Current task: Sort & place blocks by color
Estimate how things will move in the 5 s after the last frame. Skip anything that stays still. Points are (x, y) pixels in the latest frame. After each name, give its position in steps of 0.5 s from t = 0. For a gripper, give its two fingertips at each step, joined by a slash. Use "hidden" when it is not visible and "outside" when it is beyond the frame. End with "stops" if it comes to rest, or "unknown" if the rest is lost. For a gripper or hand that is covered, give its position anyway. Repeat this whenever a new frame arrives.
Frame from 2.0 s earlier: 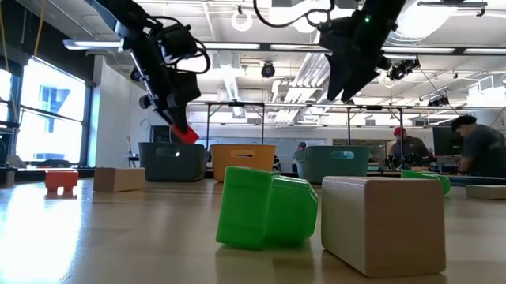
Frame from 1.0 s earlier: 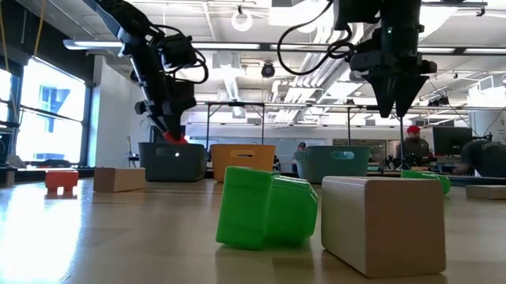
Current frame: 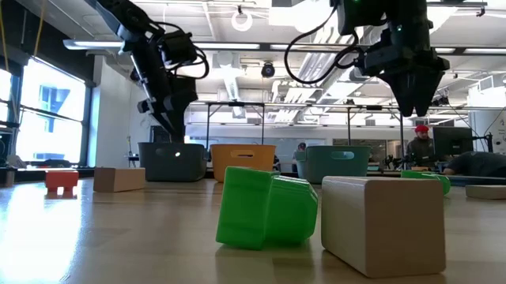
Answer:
small wooden block: hidden hidden hidden hidden hidden hidden (330, 115) (330, 127) (330, 144) hidden hidden
robot's left gripper: (177, 135)/(183, 136) (194, 114)/(199, 111) (195, 109)/(199, 106) (195, 109)/(199, 106) (195, 109)/(199, 106) (195, 109)/(199, 106) (195, 109)/(199, 106) (197, 107)/(200, 103) (173, 114)/(175, 109) (156, 113)/(159, 107) (123, 108)/(124, 99)
robot's right gripper: (407, 118)/(420, 117) (397, 120)/(409, 118) (397, 151)/(408, 150) (407, 182)/(419, 178) (409, 185)/(414, 183) (386, 165)/(391, 165) (337, 122)/(342, 122) (327, 118)/(332, 117) (328, 149)/(333, 147) (331, 155)/(337, 153) (329, 155)/(338, 152)

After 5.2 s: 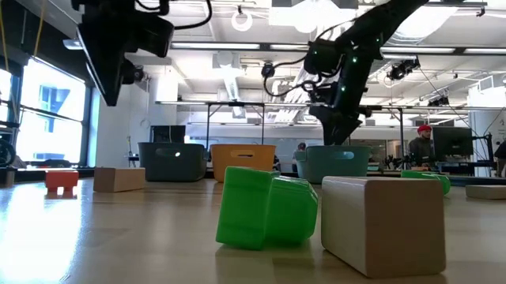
red rectangular block: hidden hidden hidden hidden hidden hidden hidden hidden (139, 83) (184, 93) (187, 110)
robot's left gripper: (112, 104)/(110, 94) (65, 90)/(52, 75) outside outside outside outside outside (7, 141)/outside (141, 91)/(136, 90) (178, 104)/(176, 106) (177, 117)/(178, 118)
robot's right gripper: (326, 148)/(335, 146) (311, 132)/(321, 131) (306, 128)/(316, 128) (305, 128)/(315, 127) (306, 128)/(315, 128) (305, 128)/(315, 128) (301, 126)/(310, 126) (303, 125)/(310, 126) (323, 129)/(326, 130) (324, 130)/(327, 130) (357, 136)/(356, 136)

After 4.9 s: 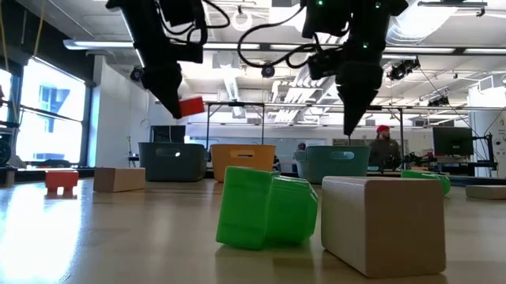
red rectangular block: (188, 107) (182, 120) (177, 133) hidden hidden hidden hidden hidden hidden hidden hidden
green plastic block: (425, 184) (425, 184) (425, 184) (425, 184) (425, 184) (425, 184) (425, 184) (425, 184) (425, 184) (425, 183) (377, 179)
robot's left gripper: (179, 115)/(179, 116) (170, 124)/(172, 125) (167, 140)/(169, 140) (169, 145)/(171, 146) (169, 145)/(172, 146) (168, 145)/(173, 146) (176, 130)/(181, 128) (184, 120)/(188, 117) stops
robot's right gripper: (347, 135)/(348, 135) (384, 147)/(379, 145) (412, 150)/(397, 150) (431, 149)/(408, 148) (434, 148)/(408, 146) (434, 148)/(408, 146) (432, 149)/(406, 146) (429, 152)/(403, 149) (442, 177)/(406, 170) (434, 192)/(410, 185) (405, 179)/(389, 174)

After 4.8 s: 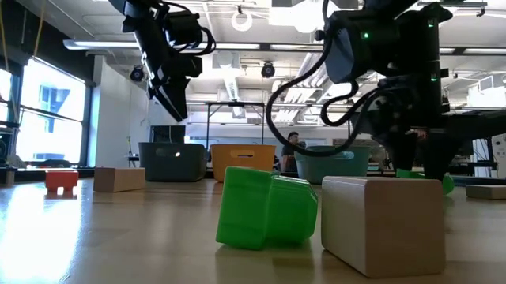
green plastic block: (425, 182) (305, 174) (276, 175) (276, 175) (276, 175) (276, 175) (278, 175) (283, 175) (286, 175) (287, 175) (282, 166)
robot's right gripper: (427, 190)/(408, 184) (349, 156)/(346, 154) (327, 140)/(325, 140) (290, 139)/(283, 134) (274, 157)/(270, 150) (272, 174)/(269, 165) (279, 177)/(276, 171) (288, 175)/(283, 166) (283, 161)/(275, 155) (290, 172)/(281, 168) (294, 189)/(286, 185)

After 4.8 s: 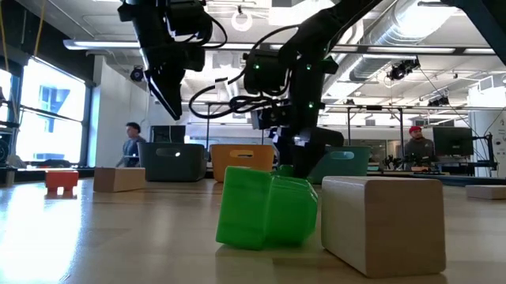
green plastic block: (288, 176) (274, 150) (261, 125) (252, 113) (249, 120) (247, 135) (246, 153) (246, 159) hidden hidden hidden
robot's left gripper: (178, 119)/(179, 115) (178, 119)/(179, 115) (177, 119)/(179, 115) (178, 118)/(179, 114) (169, 119)/(171, 115) (147, 117)/(148, 111) (117, 107)/(121, 98) (107, 104)/(118, 96) (120, 132)/(135, 128) (120, 152)/(136, 151) (114, 169)/(130, 170)
robot's right gripper: (295, 188)/(284, 183) (293, 187)/(288, 184) (270, 145)/(267, 144) (241, 107)/(243, 106) (241, 117)/(244, 117) (241, 140)/(245, 140) (243, 150)/(248, 149) (245, 146)/(252, 144) (244, 112)/(251, 111) (248, 105)/(254, 103) (252, 107)/(258, 104)

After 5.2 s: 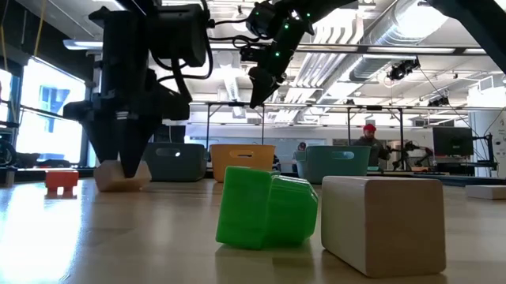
rectangular wooden block: (123, 176) (121, 179) (141, 176) (161, 172) (210, 140) (253, 116) (279, 91) (290, 65) (292, 48) (292, 51) (310, 65)
robot's left gripper: (112, 174)/(128, 176) (107, 181)/(118, 185) (115, 181)/(119, 184) (151, 177)/(153, 178) (201, 150)/(203, 148) (246, 128)/(251, 125) (278, 101)/(283, 98) (286, 76)/(291, 72) (287, 61)/(293, 57) (287, 65)/(293, 60) (274, 84)/(283, 79)
robot's right gripper: (252, 107)/(258, 104) (253, 108)/(258, 105) (279, 90)/(278, 91) (293, 50)/(286, 65) (316, 57)/(302, 73) (302, 30)/(288, 47) (298, 29)/(287, 47) (302, 34)/(290, 50) (297, 35)/(287, 50) (295, 45)/(291, 51) (306, 61)/(304, 64)

